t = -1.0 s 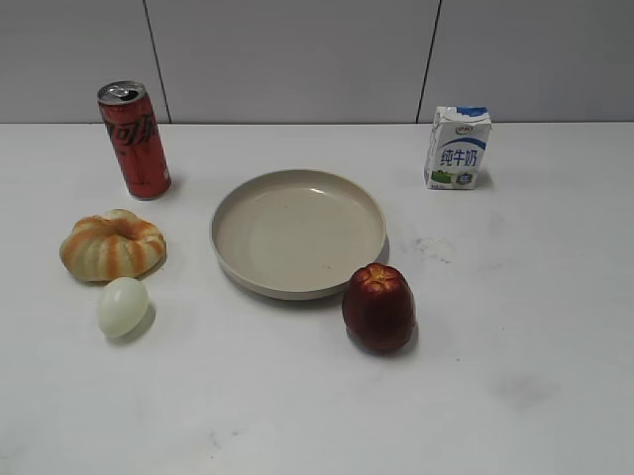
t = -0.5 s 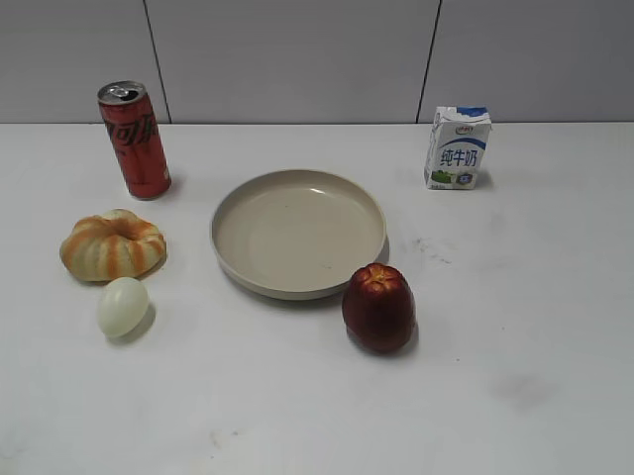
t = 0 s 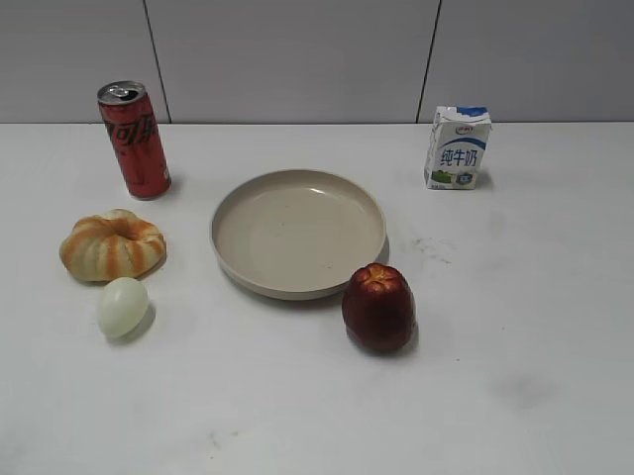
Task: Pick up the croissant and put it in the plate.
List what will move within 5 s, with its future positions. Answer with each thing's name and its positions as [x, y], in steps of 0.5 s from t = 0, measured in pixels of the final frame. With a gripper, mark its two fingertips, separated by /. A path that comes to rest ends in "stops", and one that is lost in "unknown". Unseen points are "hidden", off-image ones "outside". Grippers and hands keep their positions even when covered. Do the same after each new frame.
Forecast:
orange-striped croissant: [113, 245] [113, 245] [113, 245] [112, 244] [120, 197] [198, 147] [281, 187] [285, 232] stops
black robot gripper: outside outside [73, 203]/[15, 207] [113, 231]/[62, 240] [114, 188]/[74, 193] [192, 139]/[151, 143] [284, 172]/[237, 173] [276, 162]/[215, 158] [249, 109]/[181, 102] outside outside

